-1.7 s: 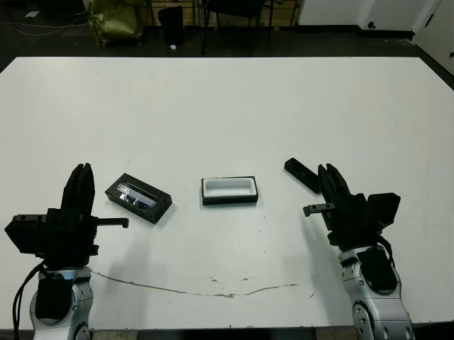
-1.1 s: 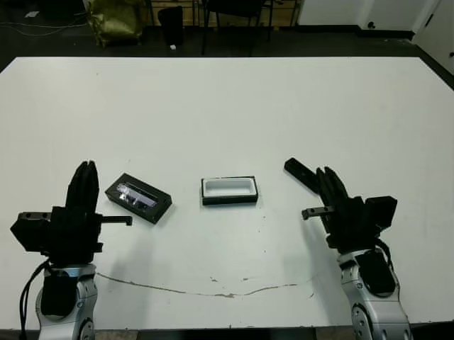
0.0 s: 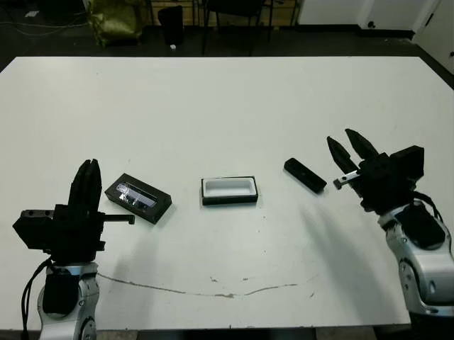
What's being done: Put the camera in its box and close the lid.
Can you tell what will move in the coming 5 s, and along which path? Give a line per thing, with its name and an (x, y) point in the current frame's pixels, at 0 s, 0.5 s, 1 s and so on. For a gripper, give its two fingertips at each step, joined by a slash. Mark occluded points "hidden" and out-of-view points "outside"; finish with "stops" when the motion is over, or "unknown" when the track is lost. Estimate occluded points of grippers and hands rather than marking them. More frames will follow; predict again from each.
slim black camera: (305, 175) (305, 175) (305, 175) (305, 175) (305, 175) (305, 175) (305, 175) (305, 175) (305, 175) (305, 169) (305, 155)
right gripper: (328, 137)/(346, 129) (321, 146)/(338, 137) (314, 154)/(330, 145) (308, 164)/(327, 149) (302, 173)/(328, 148) (298, 182)/(328, 150) (297, 188)/(327, 157) (294, 192)/(324, 165) (293, 189)/(318, 170) (297, 177)/(314, 166) (299, 163)/(314, 152)

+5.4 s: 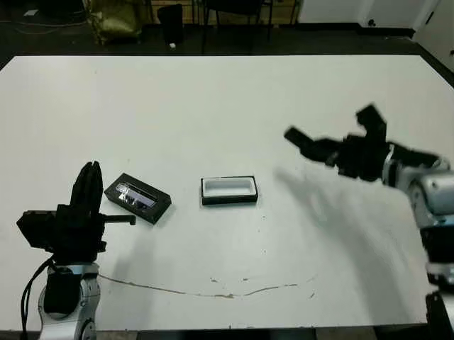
slim black camera: (306, 144) (270, 105) (246, 135) (236, 153) (235, 163) (234, 174) (228, 179) (228, 180) (228, 182) (227, 184) (226, 186)
right gripper: (301, 152)/(314, 140) (267, 117)/(277, 99) (247, 145)/(252, 127) (238, 163)/(241, 145) (237, 173)/(240, 155) (236, 183)/(239, 166) (231, 188)/(233, 170) (231, 189)/(233, 171) (231, 191)/(233, 173) (230, 193)/(232, 175) (230, 195)/(231, 176)

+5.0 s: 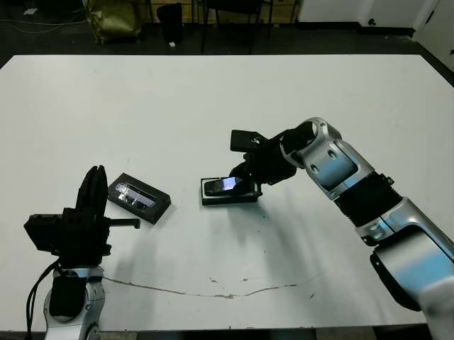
left gripper: (102, 165)/(95, 166) (102, 166)/(95, 166) (101, 167)/(94, 168) (101, 167)/(94, 168) (101, 167)/(94, 167) (96, 164)/(90, 165) (91, 141)/(85, 139) (112, 134)/(110, 116) (130, 184)/(141, 146) (109, 205)/(136, 164) (105, 197)/(134, 157)
right gripper: (230, 195)/(231, 176) (228, 194)/(228, 175) (224, 198)/(232, 174) (222, 214)/(230, 162) (228, 161)/(245, 109) (247, 135)/(271, 98) (279, 150)/(296, 141) (293, 160)/(300, 157) (296, 160)/(303, 158) (297, 165)/(304, 163) (298, 172)/(305, 170)

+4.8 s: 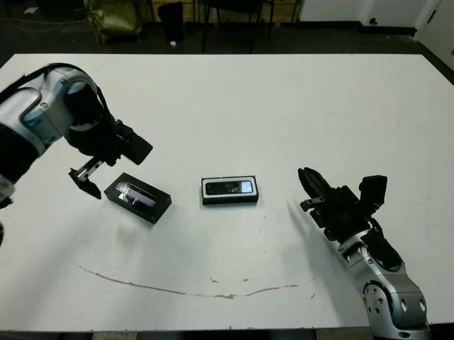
black box lid: (138, 198) (138, 198) (138, 198) (138, 198) (138, 198) (139, 198) (140, 198) (143, 197) (146, 197) (149, 193) (152, 155)
left gripper: (101, 198)/(131, 157) (109, 197)/(137, 159) (106, 207)/(135, 168) (110, 207)/(137, 171) (114, 207)/(139, 175) (115, 207)/(138, 175) (115, 206)/(136, 172) (118, 202)/(134, 176) (121, 203)/(132, 181) (122, 200)/(133, 176) (127, 170)/(133, 145)
right gripper: (299, 169)/(306, 167) (298, 174)/(305, 172) (300, 175)/(307, 172) (301, 176)/(307, 174) (302, 178)/(308, 176) (302, 179)/(308, 177) (301, 180)/(307, 178) (300, 180)/(307, 178) (301, 179)/(308, 177) (299, 180)/(306, 178) (297, 181)/(303, 179)

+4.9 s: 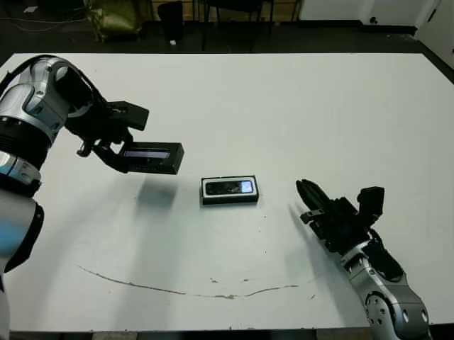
black box lid: (151, 157) (156, 147) (177, 146) (188, 159) (198, 173) (207, 180) (213, 179) (218, 179) (222, 179) (225, 180) (228, 180)
left gripper: (126, 172)/(132, 147) (132, 162)/(137, 137) (155, 172)/(151, 147) (165, 185)/(161, 160) (175, 198)/(170, 173) (183, 205)/(179, 181) (189, 203)/(185, 179) (194, 202)/(191, 178) (198, 202)/(196, 177) (201, 201)/(200, 177) (203, 200)/(203, 176)
right gripper: (297, 181)/(304, 179) (297, 182)/(303, 180) (298, 180)/(305, 178) (301, 173)/(309, 171) (305, 166)/(312, 165) (308, 162)/(315, 161) (310, 162)/(317, 161) (312, 163)/(319, 162) (314, 164)/(321, 164) (315, 166)/(322, 165) (316, 167)/(323, 166)

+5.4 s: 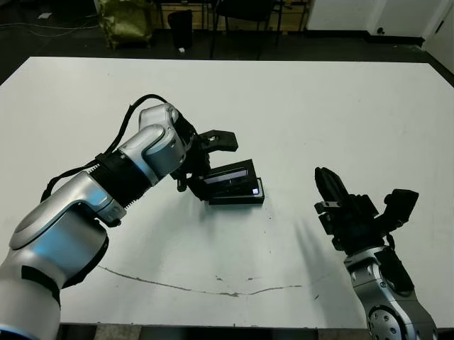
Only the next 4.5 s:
black box lid: (228, 180) (231, 182) (233, 183) (239, 186) (235, 187) (234, 190) (233, 196) (232, 195) (232, 189) (231, 186)
left gripper: (204, 200)/(204, 176) (206, 200)/(207, 176) (208, 200)/(210, 176) (231, 208)/(235, 175) (255, 223)/(258, 174) (254, 222)/(259, 176) (257, 217)/(259, 177) (250, 200)/(252, 159) (237, 174)/(240, 129) (230, 157)/(232, 109)

